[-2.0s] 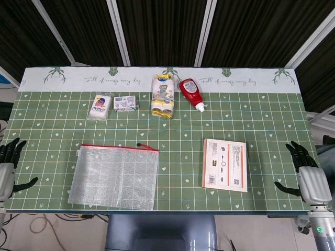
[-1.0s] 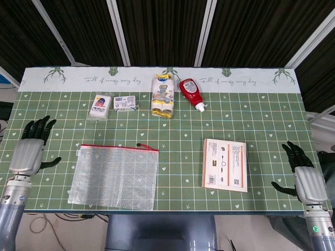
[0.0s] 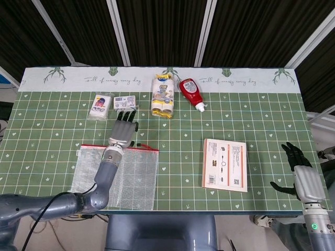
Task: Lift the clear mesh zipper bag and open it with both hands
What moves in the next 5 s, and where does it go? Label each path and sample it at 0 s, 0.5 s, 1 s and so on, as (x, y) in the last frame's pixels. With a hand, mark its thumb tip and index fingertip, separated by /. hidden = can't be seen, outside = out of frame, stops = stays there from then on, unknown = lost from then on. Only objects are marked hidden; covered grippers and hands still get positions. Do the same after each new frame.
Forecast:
clear mesh bag with red zipper: (115, 177) (115, 177) (115, 177) (115, 177) (115, 177) (115, 177) (115, 177) (119, 173) (143, 161) (160, 157) (168, 155)
left robot hand: (133, 143)/(137, 131) (141, 145)/(144, 139) (143, 146)/(145, 140) (143, 147)/(145, 143) (143, 147)/(145, 145) (144, 147)/(146, 145) (146, 145)/(148, 143) (154, 139)/(156, 137) (176, 133)/(179, 130) (190, 131)/(193, 127) (197, 129)/(201, 125)
right robot hand: (271, 182)/(282, 145) (271, 182)/(282, 144) (271, 182)/(283, 144) (271, 182)/(284, 145) (271, 182)/(283, 145) (271, 183)/(283, 145) (270, 183)/(282, 145) (267, 179)/(279, 142) (248, 162)/(259, 134) (210, 153)/(217, 128) (191, 154)/(200, 133)

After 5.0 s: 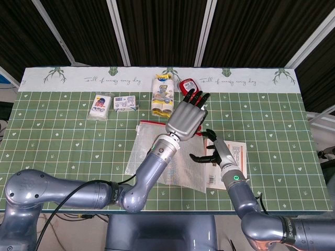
clear mesh bag with red zipper: (168, 155) (167, 157) (166, 157) (166, 157) (168, 156) (176, 154) (187, 153) (190, 144) (188, 135) (185, 130) (185, 128)
left robot hand: (198, 129)/(201, 125) (198, 129)/(201, 125) (197, 129)/(200, 125) (196, 129)/(199, 125) (193, 129)/(196, 125) (184, 128)/(186, 124) (177, 126)/(179, 123) (167, 123)/(169, 120) (152, 121)/(154, 119) (131, 123)/(132, 120) (117, 123)/(118, 120)
right robot hand: (190, 154)/(199, 133) (190, 146)/(196, 135) (193, 142)/(196, 136) (195, 141)/(196, 137) (196, 138)/(198, 135) (196, 133)/(198, 129) (199, 126)/(201, 122) (210, 116)/(212, 113) (220, 112)/(223, 108) (226, 110)/(229, 107) (231, 107)/(234, 104)

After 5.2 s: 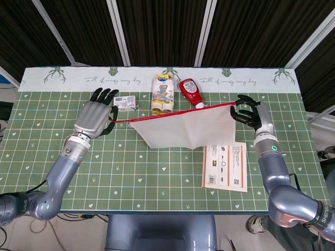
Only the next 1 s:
left robot hand: (113, 122)/(114, 120) (114, 127)/(116, 117) (111, 132)/(116, 107)
right robot hand: (232, 107)/(236, 104) (222, 114)/(236, 95) (218, 126)/(237, 94)

